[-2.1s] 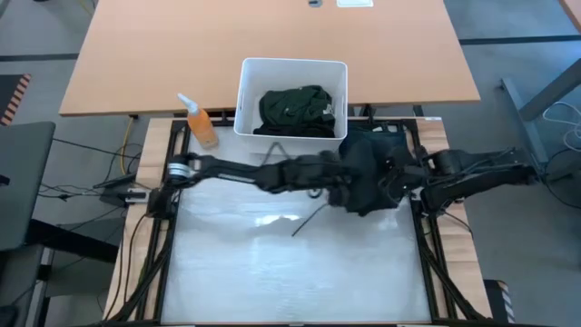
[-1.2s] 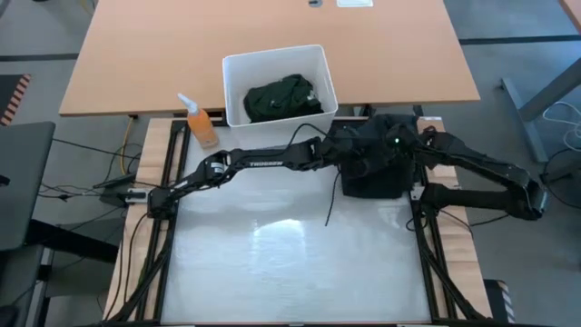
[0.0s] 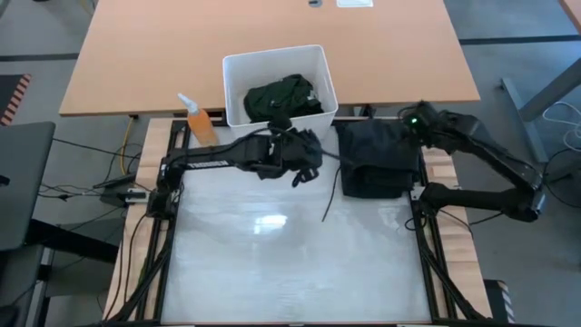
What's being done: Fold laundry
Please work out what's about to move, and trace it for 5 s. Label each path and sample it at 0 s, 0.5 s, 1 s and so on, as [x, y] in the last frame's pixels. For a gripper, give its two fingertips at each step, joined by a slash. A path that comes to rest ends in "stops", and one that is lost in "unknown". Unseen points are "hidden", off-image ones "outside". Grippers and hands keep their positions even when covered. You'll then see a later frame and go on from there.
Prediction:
white plastic bin: [280, 97] [280, 97] [280, 97] [280, 97] [280, 97] [280, 97] [279, 98] [279, 98] [273, 101] [267, 104] [266, 110]
green T-shirt: [281, 99] [281, 99] [281, 99] [281, 99] [281, 99] [281, 99] [281, 99] [281, 100] [275, 101] [270, 104] [269, 109]
crumpled black garment: [287, 113] [287, 113] [287, 113] [287, 113] [287, 113] [287, 113] [286, 113] [286, 114] [281, 122] [277, 129] [276, 133]
left gripper: [314, 149]/[316, 165] [297, 201]/[297, 214] [281, 253]/[278, 263] [280, 249]/[276, 260] [282, 194]/[281, 213] [258, 131]/[265, 143] [250, 121]/[256, 128] [247, 124]/[249, 127] [241, 134]/[242, 138] [237, 144]/[237, 147] [236, 148]/[237, 152]
right gripper: [398, 124]/[400, 141] [376, 149]/[379, 164] [355, 174]/[357, 187] [347, 171]/[349, 182] [349, 172]/[350, 183] [348, 183]/[351, 192] [346, 185]/[349, 193] [343, 185]/[347, 192] [340, 186]/[343, 191] [338, 187]/[341, 191] [336, 189]/[339, 192]

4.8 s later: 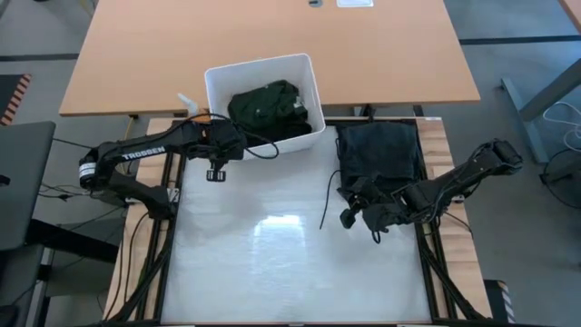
white plastic bin: [264, 107] [268, 113] [271, 119] [274, 123] stops
green T-shirt: [267, 106] [272, 113] [277, 119] [279, 123] [279, 124] [279, 124] [279, 124] [279, 124] [279, 124] [279, 124] [269, 112]
crumpled black garment: [275, 132] [277, 136] [279, 139] [281, 142] stops
left gripper: [236, 148]/[237, 152] [237, 148]/[238, 152] [238, 149]/[238, 153] [241, 135]/[243, 145] [262, 125]/[264, 134] [266, 112]/[267, 117] [252, 91]/[253, 94] [261, 91]/[258, 102] [286, 107]/[275, 118] [290, 120]/[285, 124] [260, 107]/[258, 110]

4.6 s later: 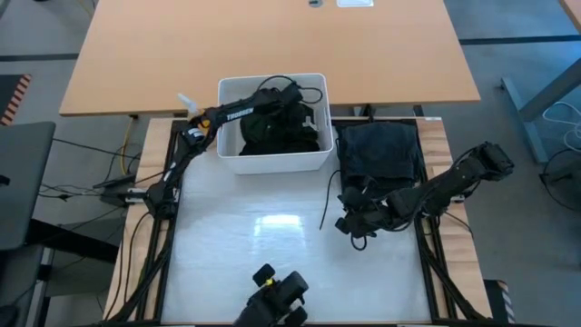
green T-shirt: [279, 124] [267, 109] [255, 94] [270, 173] [282, 235] [282, 227] [281, 220] [279, 224] [285, 242] [292, 254] [290, 254]
left gripper: [290, 122]/[287, 124] [252, 104]/[251, 107] [215, 85]/[214, 89] [239, 159]/[238, 162] [258, 216]/[258, 220] [262, 213]/[261, 217] [264, 211]/[264, 214] [261, 216]/[261, 219] [257, 234]/[256, 238] [261, 246]/[258, 251] [275, 242]/[271, 251]
right gripper: [338, 196]/[340, 200] [336, 191]/[339, 195] [335, 186]/[338, 191] [328, 225]/[329, 229] [320, 254]/[320, 258] [309, 245]/[306, 253] [299, 236]/[294, 245] [301, 235]/[299, 239] [317, 239]/[317, 243] [321, 238]/[322, 242] [303, 232]/[304, 238]

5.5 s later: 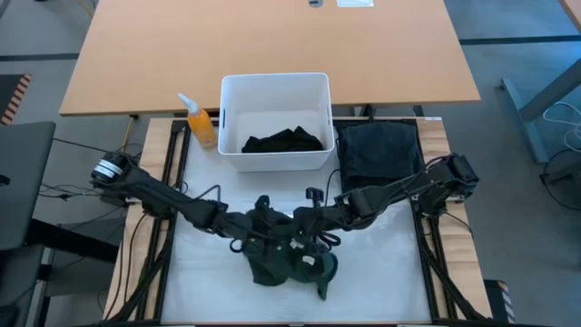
green T-shirt: [289, 253] [286, 251] [278, 252] [259, 259] [259, 258] [260, 257] [261, 256] [261, 256] [257, 255] [268, 253] [292, 229]
left gripper: [290, 238]/[284, 251] [285, 239]/[282, 247] [276, 242]/[275, 245] [256, 248]/[254, 252] [258, 245]/[256, 249] [259, 242]/[257, 245] [260, 240]/[258, 243] [260, 240]/[258, 243] [260, 241]/[258, 244] [256, 243]/[254, 247] [262, 193]/[261, 197]
right gripper: [285, 227]/[287, 234] [299, 220]/[300, 228] [308, 220]/[309, 228] [299, 245]/[299, 254] [298, 258]/[297, 268] [296, 271]/[295, 283] [294, 279]/[293, 291] [293, 278]/[292, 291] [285, 282]/[284, 285] [320, 234]/[320, 237] [368, 158]/[369, 162]

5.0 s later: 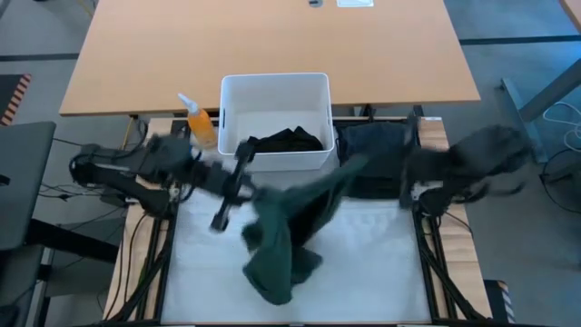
green T-shirt: [292, 229] [316, 219] [323, 220] [307, 238] [294, 243] [291, 244] [290, 244] stops
left gripper: [262, 193]/[261, 197] [274, 211]/[272, 214] [275, 226]/[272, 229] [259, 239]/[256, 243] [239, 230]/[236, 249] [238, 207]/[233, 247] [252, 200]/[245, 234] [262, 204]/[257, 229] [269, 213]/[267, 224] [267, 213]/[267, 217] [259, 206]/[258, 210]
right gripper: [368, 158]/[369, 162] [351, 156]/[353, 160] [330, 163]/[332, 166] [302, 185]/[304, 188] [284, 210]/[287, 212] [275, 215]/[278, 217] [272, 216]/[275, 218] [272, 216]/[275, 218] [272, 216]/[276, 219] [283, 210]/[293, 217] [310, 215]/[316, 227]

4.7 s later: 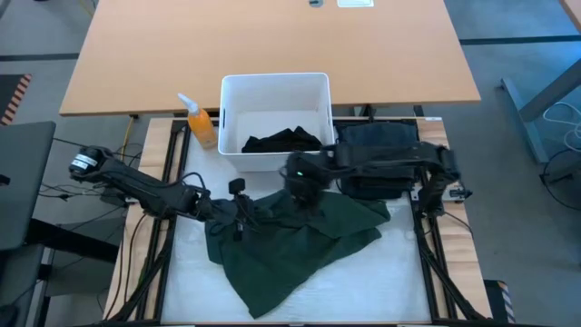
green T-shirt: [288, 243] [285, 242] [285, 242] [282, 241] [275, 238] [274, 235] [282, 232] [291, 229] [293, 229] [291, 238] [290, 255]
left gripper: [265, 212]/[265, 215] [254, 203]/[254, 206] [252, 202]/[251, 205] [238, 200]/[237, 203] [203, 195]/[202, 199] [190, 192]/[189, 196] [210, 191]/[209, 195] [230, 190]/[230, 194] [236, 198]/[236, 202] [232, 214]/[232, 217] [229, 228]/[228, 234]
right gripper: [290, 206]/[303, 215] [322, 221]/[325, 235] [326, 230]/[327, 241] [333, 234]/[333, 239] [352, 232]/[353, 236] [362, 227]/[364, 230] [359, 216]/[360, 219] [355, 206]/[357, 208] [350, 211]/[353, 213] [344, 228]/[346, 231] [338, 241]/[340, 247]

